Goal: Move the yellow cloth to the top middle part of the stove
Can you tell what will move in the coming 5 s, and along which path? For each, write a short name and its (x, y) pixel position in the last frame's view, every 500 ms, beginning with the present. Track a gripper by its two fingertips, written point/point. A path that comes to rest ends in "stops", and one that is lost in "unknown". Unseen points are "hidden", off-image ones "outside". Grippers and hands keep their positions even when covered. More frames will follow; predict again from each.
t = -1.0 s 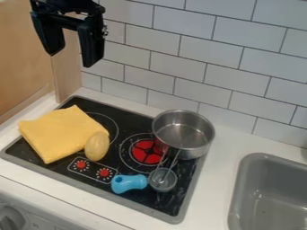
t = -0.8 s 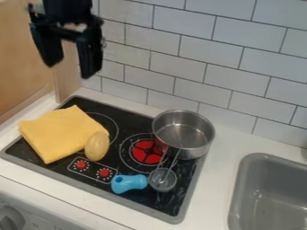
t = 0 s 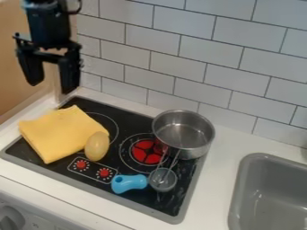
yellow cloth: (61, 133) (61, 133) (61, 133) (62, 131) (63, 130) (76, 123) (97, 113) (123, 114) (134, 117) (137, 121) (137, 123)
silver pot with wire handle: (183, 135) (183, 135) (183, 135) (183, 135) (183, 135) (183, 135) (183, 135) (183, 135) (185, 137) (188, 139) (190, 141)
black robot gripper: (36, 83)/(69, 91) (37, 102)/(69, 112) (35, 122)/(68, 132) (37, 126)/(68, 135) (38, 130)/(68, 139) (53, 124)/(81, 134) (77, 113)/(103, 124) (106, 112)/(129, 125) (117, 116)/(141, 128) (121, 118)/(145, 130) (121, 114)/(147, 125)

